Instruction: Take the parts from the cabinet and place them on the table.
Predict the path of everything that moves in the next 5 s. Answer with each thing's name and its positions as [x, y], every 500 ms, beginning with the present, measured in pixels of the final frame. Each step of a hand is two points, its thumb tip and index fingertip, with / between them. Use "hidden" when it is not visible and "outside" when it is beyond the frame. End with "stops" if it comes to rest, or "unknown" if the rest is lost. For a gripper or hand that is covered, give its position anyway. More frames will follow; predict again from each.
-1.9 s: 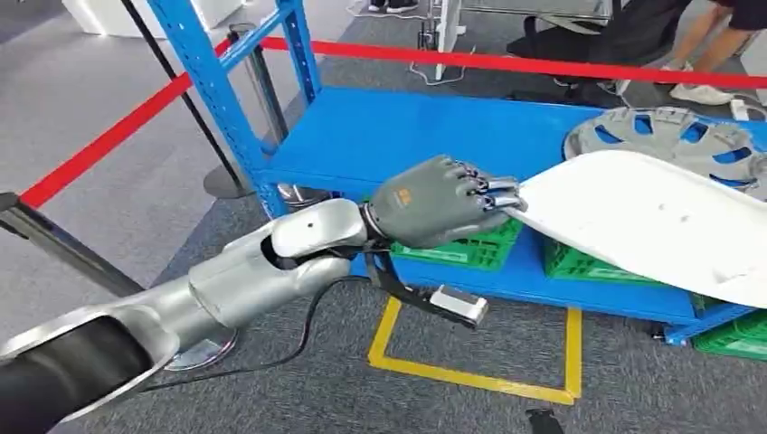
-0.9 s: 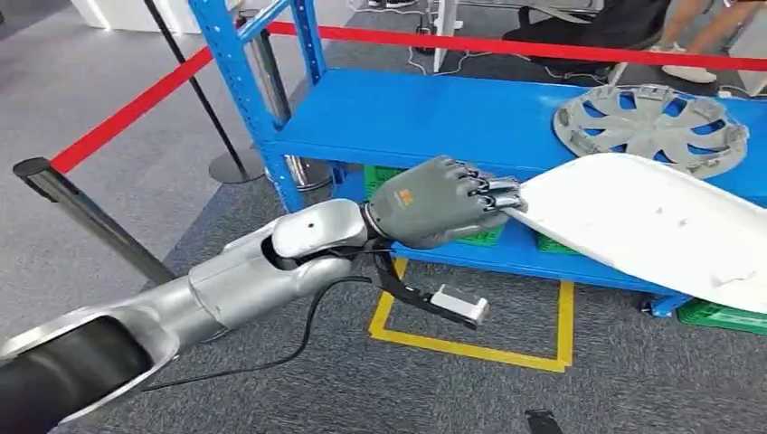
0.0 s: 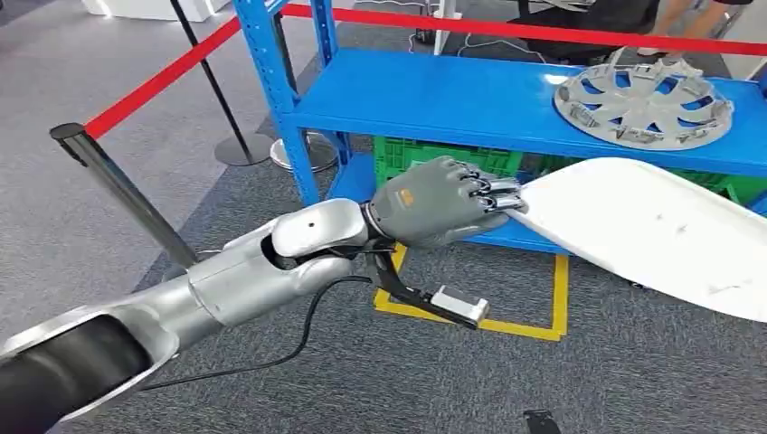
white curved plastic panel: [660, 235] [656, 234] [623, 254] [436, 257] [319, 273] [319, 251] [324, 181] [358, 131] [400, 141] [435, 148] [443, 148]
left robot hand: [511, 217]/[525, 204] [505, 216]/[516, 203] [470, 251]/[477, 233] [360, 299]/[361, 284] [274, 319]/[271, 306] [269, 296]/[264, 283] [264, 236]/[259, 223] [279, 192]/[280, 179] [311, 192]/[316, 180] [338, 191]/[345, 180] [344, 189]/[351, 177]

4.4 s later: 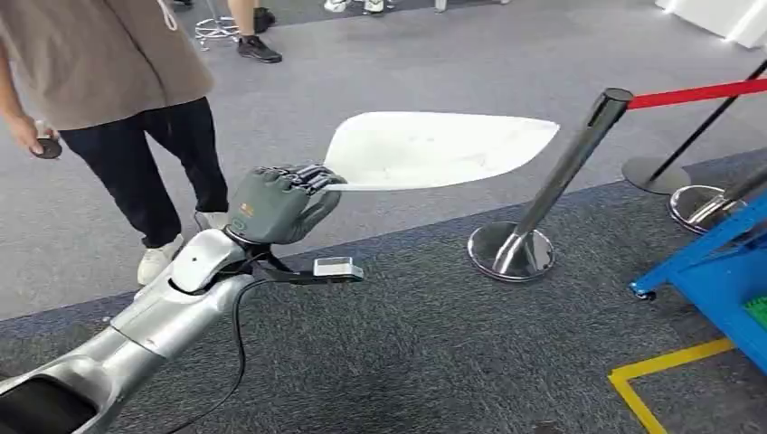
white curved plastic panel: [434, 149] [442, 148] [449, 147] stops
left robot hand: [337, 192]/[344, 181] [343, 189]/[350, 178] [349, 187]/[356, 175] [352, 184]/[360, 172] [347, 182]/[354, 171] stops

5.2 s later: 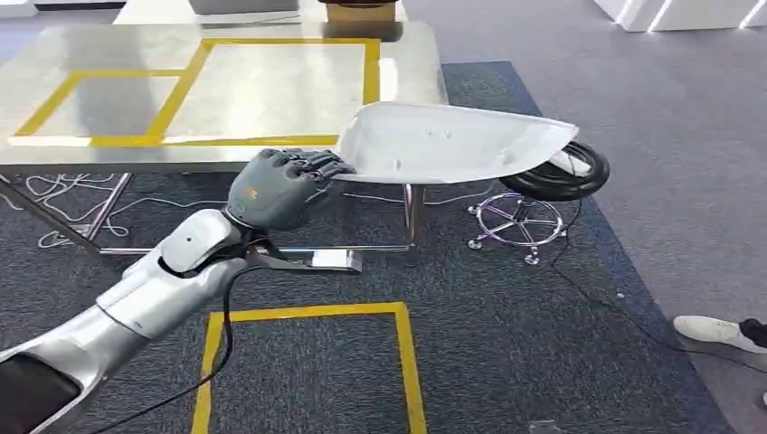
white curved plastic panel: [448, 143] [455, 146] [453, 149] [458, 156] [464, 163] [462, 161] [459, 160] [457, 159] [455, 159] [445, 153] [441, 157]
left robot hand: [344, 181]/[355, 170] [346, 181]/[357, 170] [347, 182]/[357, 170] [352, 186]/[362, 175] [357, 191]/[368, 180] [357, 189]/[368, 178] [355, 187]/[366, 176] [354, 186]/[365, 175] [354, 187]/[365, 176] [348, 187]/[360, 175] [346, 189]/[358, 178]

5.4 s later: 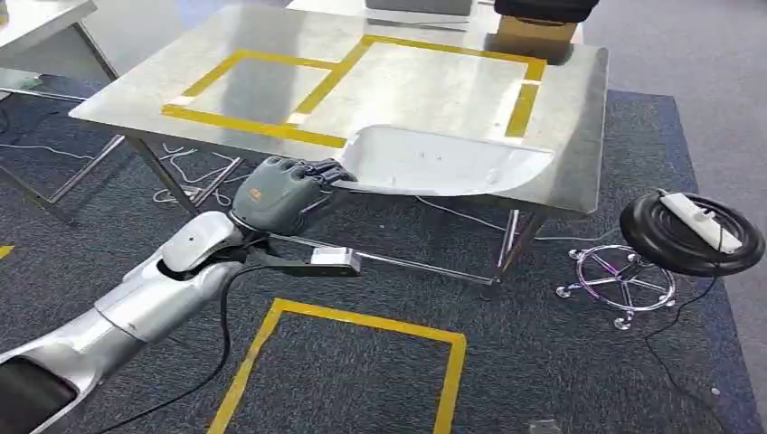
white curved plastic panel: [439, 159] [445, 159] [434, 162] [436, 162] [436, 162] [435, 162] [431, 160] [430, 164] [435, 174] [436, 181] [425, 172]
left robot hand: [344, 191]/[356, 180] [351, 192]/[363, 181] [343, 193]/[354, 182] [349, 194]/[360, 183] [348, 195]/[359, 184] [348, 195]/[358, 185] [346, 195]/[357, 184] [345, 198]/[355, 188] [347, 205]/[357, 195] [349, 210]/[359, 201] [344, 202]/[355, 192]

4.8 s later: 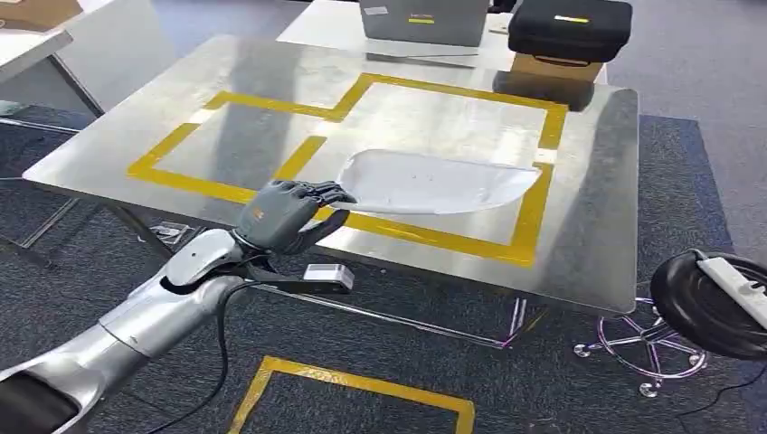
white curved plastic panel: [429, 181] [420, 160] [394, 129] [319, 110] [231, 122] [195, 138] [201, 144] [213, 146] [223, 145] [225, 144] [222, 157]
left robot hand: [345, 211]/[356, 201] [343, 188]/[354, 178] [326, 152]/[337, 141] [261, 127]/[269, 114] [187, 137]/[192, 123] [157, 152]/[162, 138] [159, 159]/[165, 146] [167, 163]/[173, 150] [173, 162]/[179, 150] [176, 162]/[182, 150] [168, 170]/[178, 134]

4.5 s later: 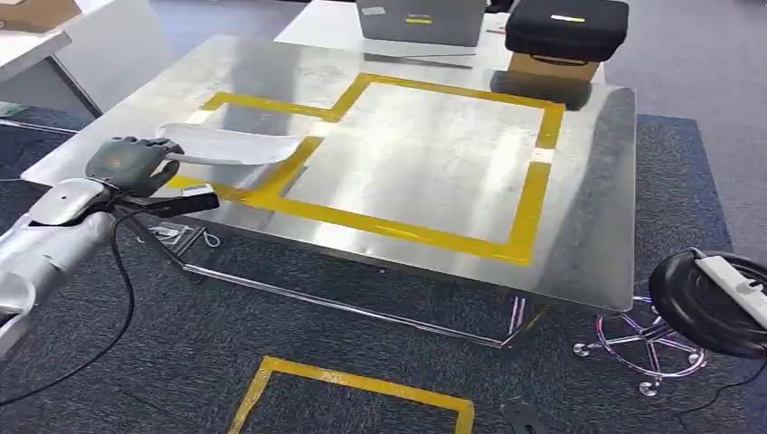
white curved plastic panel: [225, 144] [222, 157] [222, 165] [223, 170] [223, 170] [225, 169] [223, 169] [210, 158] [236, 137] [242, 122] [247, 107]
left robot hand: [176, 162]/[182, 150] [168, 170]/[178, 134] [158, 176]/[170, 129] [155, 178]/[169, 131] [159, 181]/[174, 133] [163, 183]/[179, 134] [162, 183]/[179, 133] [160, 183]/[176, 133] [166, 183]/[181, 133] [174, 182]/[189, 132] [182, 181]/[196, 131]

